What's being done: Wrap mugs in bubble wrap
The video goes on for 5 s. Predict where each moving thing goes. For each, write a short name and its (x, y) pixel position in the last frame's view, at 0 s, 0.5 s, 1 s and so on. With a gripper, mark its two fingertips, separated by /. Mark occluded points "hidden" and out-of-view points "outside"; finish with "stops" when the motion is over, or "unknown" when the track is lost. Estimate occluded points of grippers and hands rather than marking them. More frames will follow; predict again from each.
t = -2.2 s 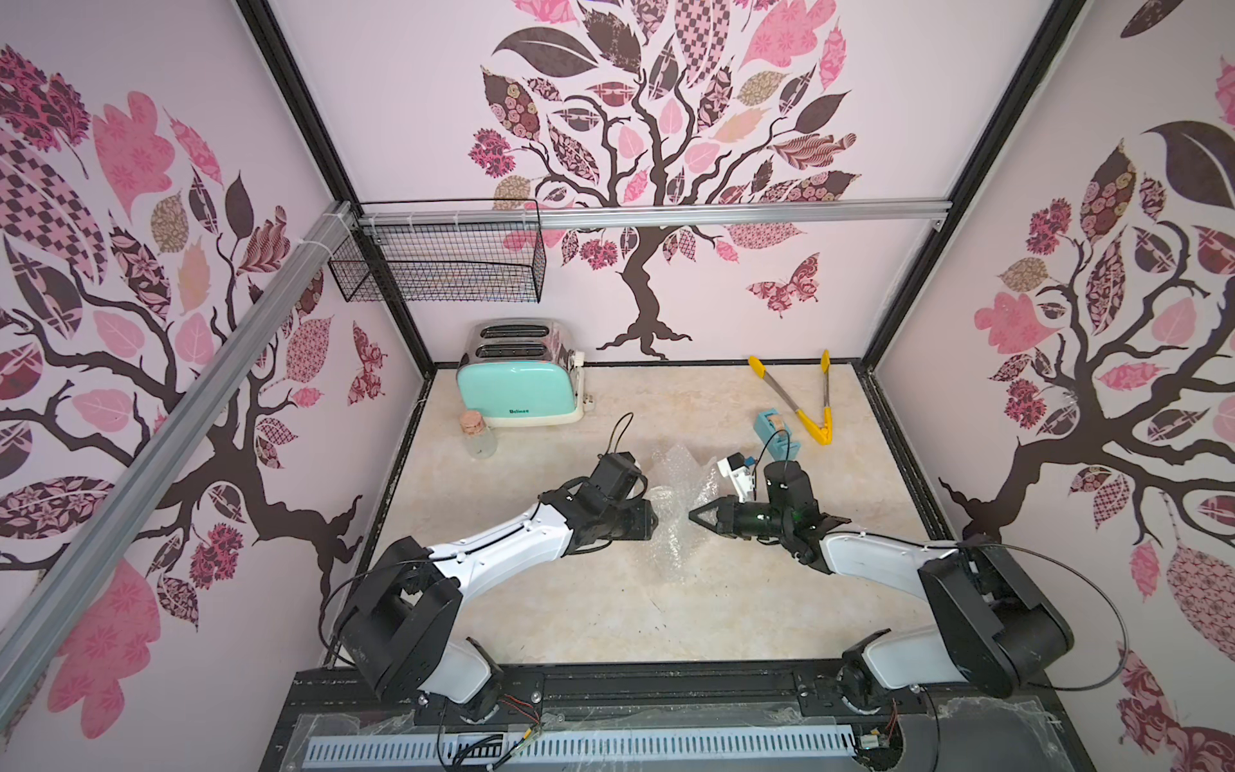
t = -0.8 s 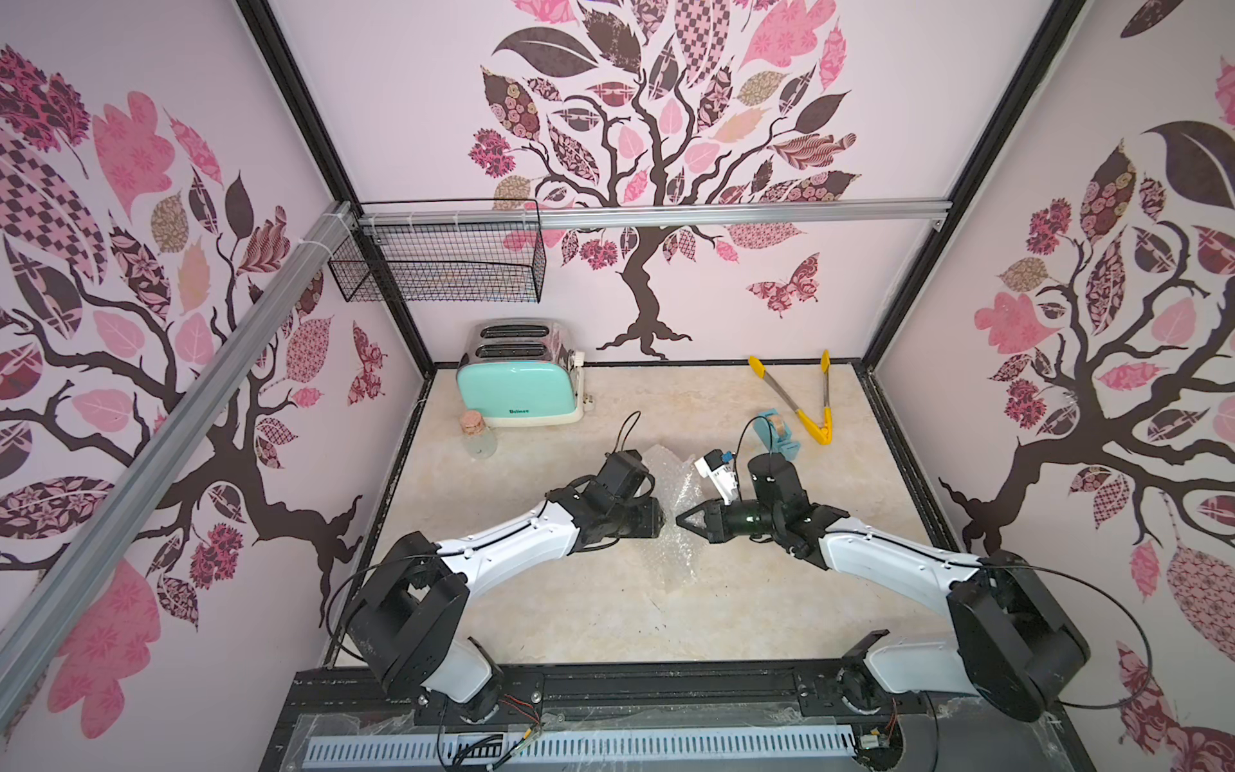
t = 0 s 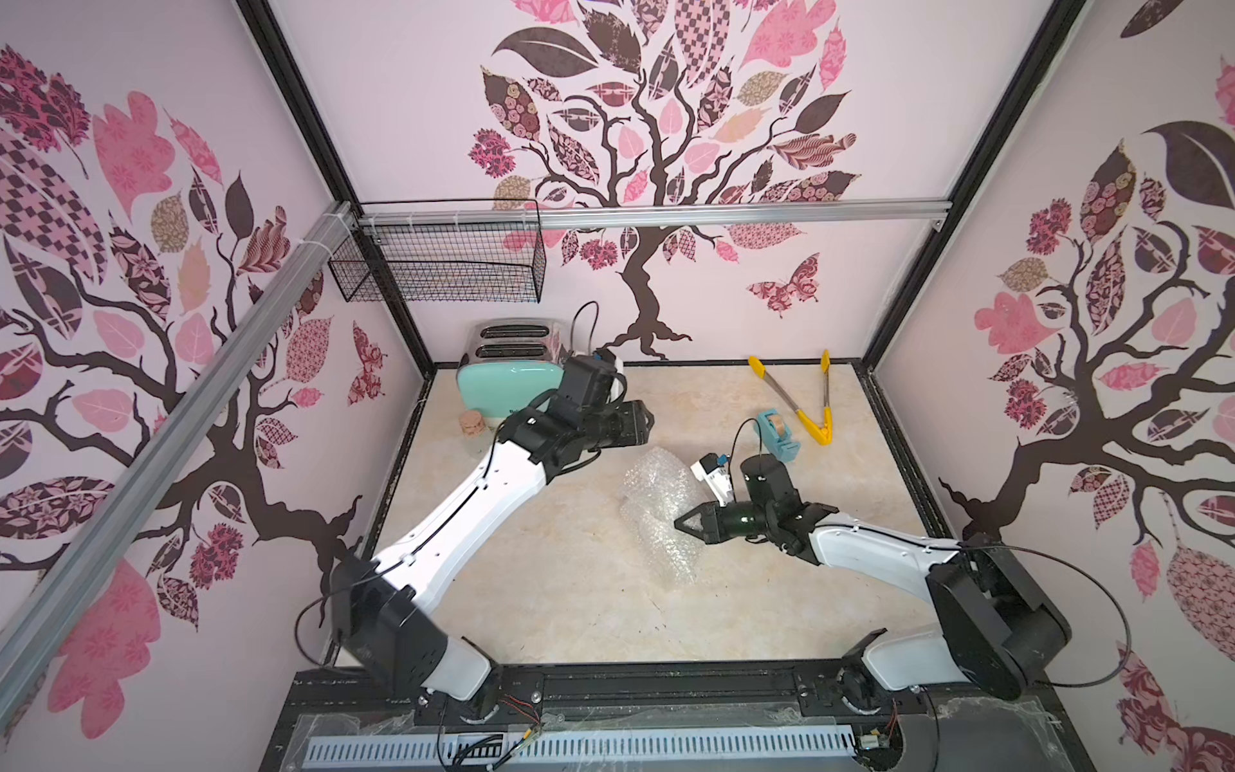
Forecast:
robot's left gripper: (625, 422)/(652, 420) (665, 478)/(683, 480) (640, 494)/(657, 494) (626, 506)/(645, 506) (629, 465)/(653, 465) (670, 487)/(686, 488) (644, 518)/(659, 520) (639, 515)/(654, 516) (638, 515)/(652, 516) (635, 512)/(649, 513) (644, 503)/(661, 505)
robot's right gripper: (674, 525)/(675, 525) (673, 526)/(674, 526) (667, 527)/(677, 523) (666, 525)/(677, 521) (664, 526)/(676, 520) (663, 526)/(676, 521) (665, 524)/(678, 516) (661, 533)/(665, 532) (655, 544)/(662, 541) (665, 504)/(675, 504) (665, 508)/(675, 508)

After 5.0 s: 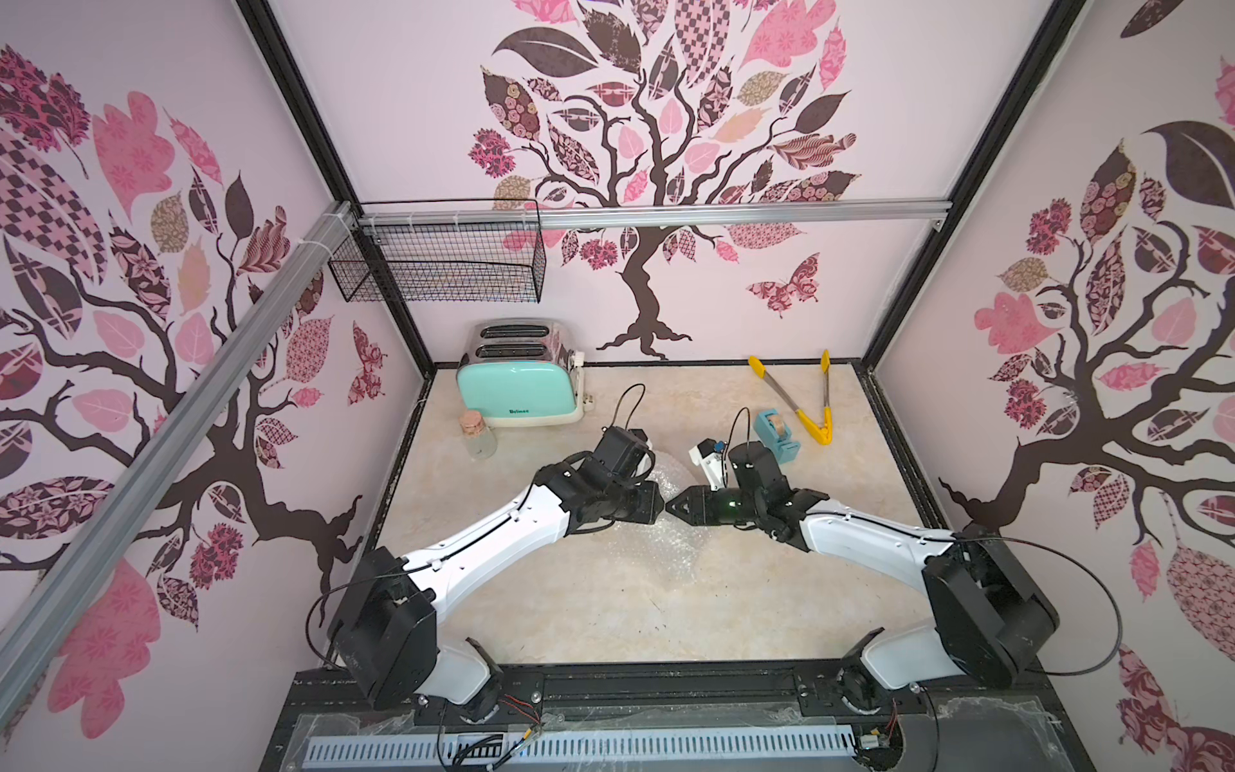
robot's right gripper: (665, 508)/(675, 508) (662, 498)/(672, 501) (663, 498)/(673, 501) (659, 501)/(669, 505) (659, 496)/(667, 502) (687, 484)/(699, 490) (674, 526)/(685, 531) (719, 459)/(738, 467) (809, 431)/(825, 447) (797, 440)/(812, 468) (788, 435)/(794, 459)

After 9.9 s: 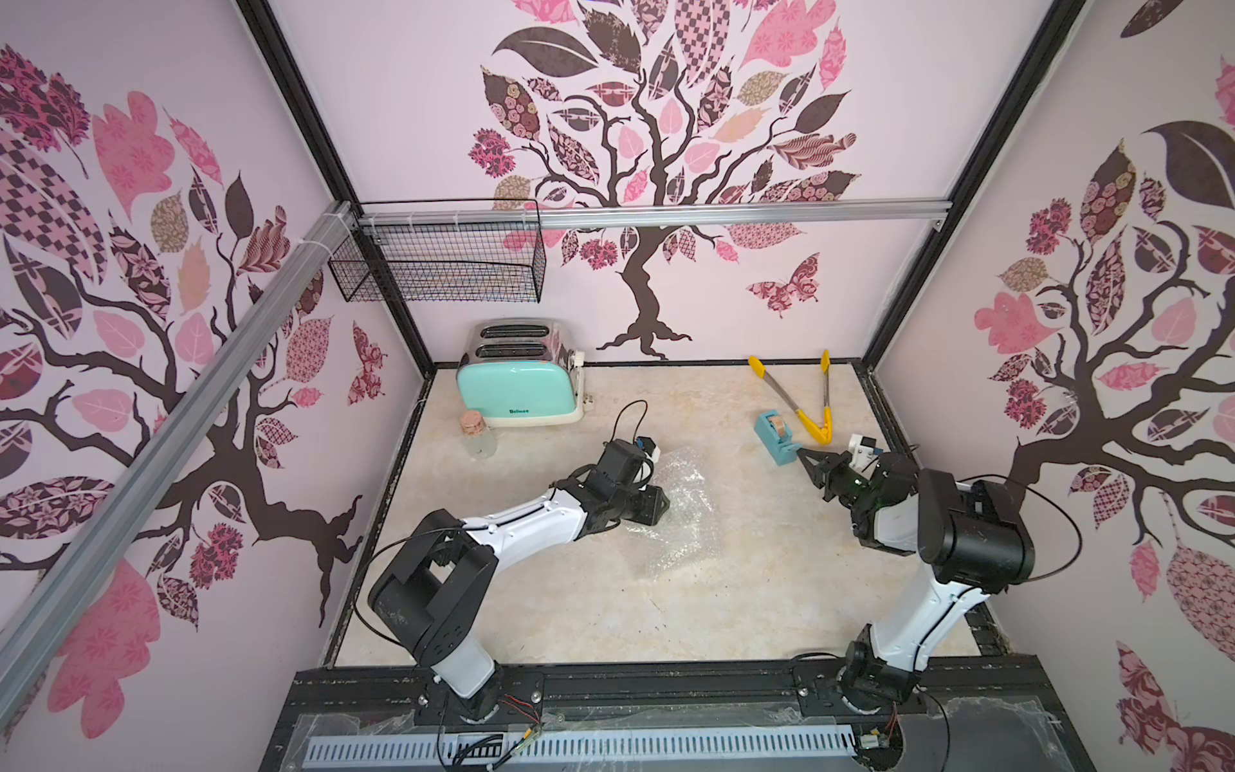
robot's right gripper: (799, 450)/(799, 451) (804, 448)/(804, 449) (805, 469)/(805, 470) (810, 475)/(810, 476) (810, 475)/(810, 476) (762, 441)/(763, 441) (691, 478)/(692, 478) (666, 541)/(667, 541) (672, 555)/(673, 555) (670, 550)/(670, 549) (670, 545)/(671, 545)

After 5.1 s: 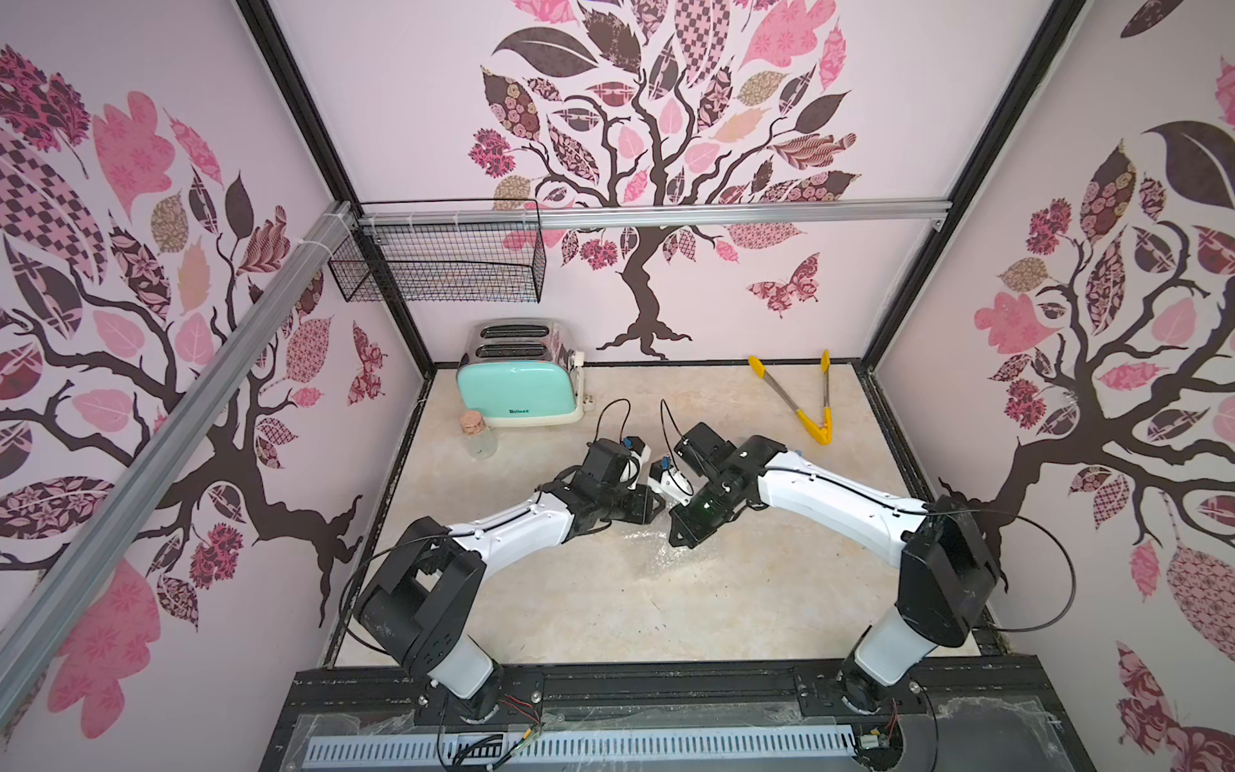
robot's right gripper: (672, 544)/(673, 543) (679, 545)/(680, 545) (677, 544)/(678, 543) (669, 540)/(678, 533) (662, 537)/(684, 521) (675, 544)/(675, 544) (668, 545)/(668, 545) (659, 552)/(660, 551) (653, 556)/(655, 554) (655, 554)/(658, 552) (665, 571)/(667, 570)

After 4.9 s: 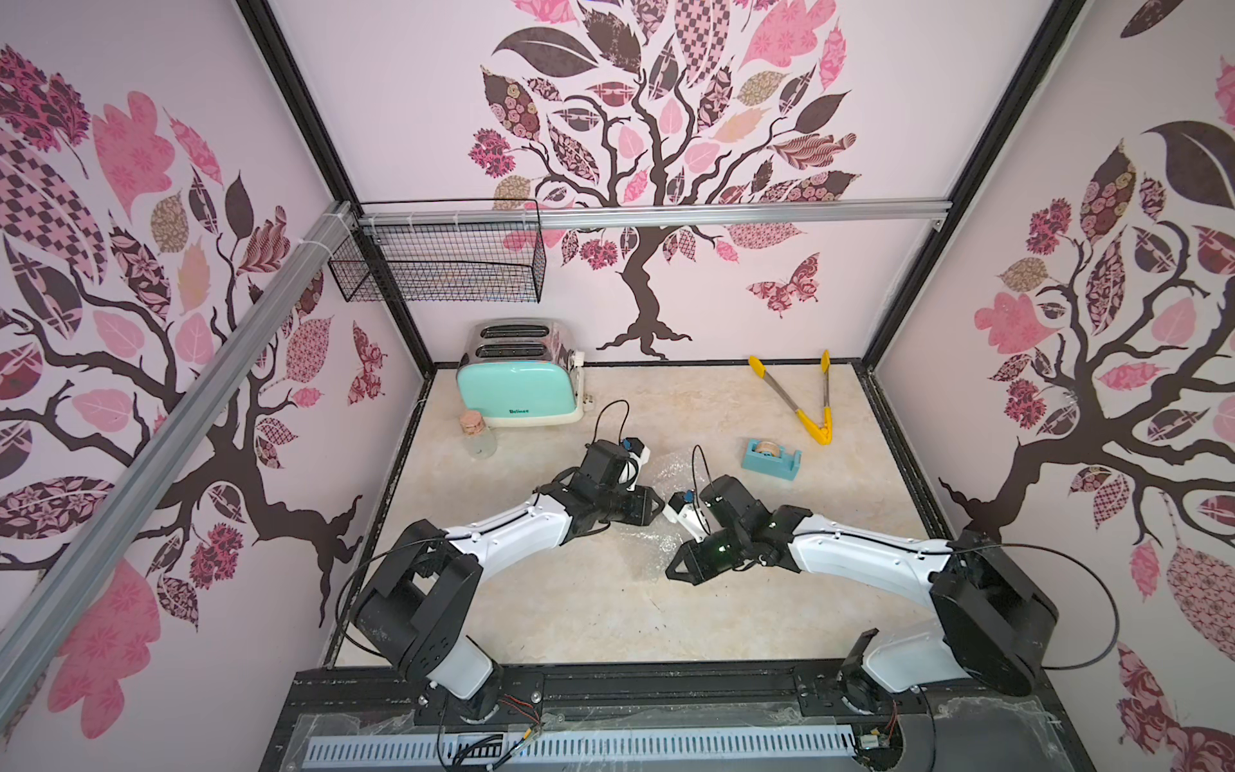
robot's left gripper: (650, 504)/(664, 506) (650, 504)/(664, 506) (650, 504)/(664, 506) (650, 503)/(664, 505) (648, 498)/(666, 502) (643, 494)/(665, 498) (622, 477)/(658, 483) (510, 451)/(559, 438) (461, 484)/(511, 473) (457, 484)/(504, 474) (464, 470)/(509, 460)
robot's right gripper: (666, 576)/(668, 575) (652, 549)/(654, 548) (659, 565)/(661, 564) (652, 553)/(654, 552) (651, 559)/(653, 558) (646, 558)/(652, 556) (656, 540)/(668, 531) (729, 462)/(771, 454) (815, 461)/(867, 476) (813, 470)/(861, 486) (798, 456)/(846, 464)

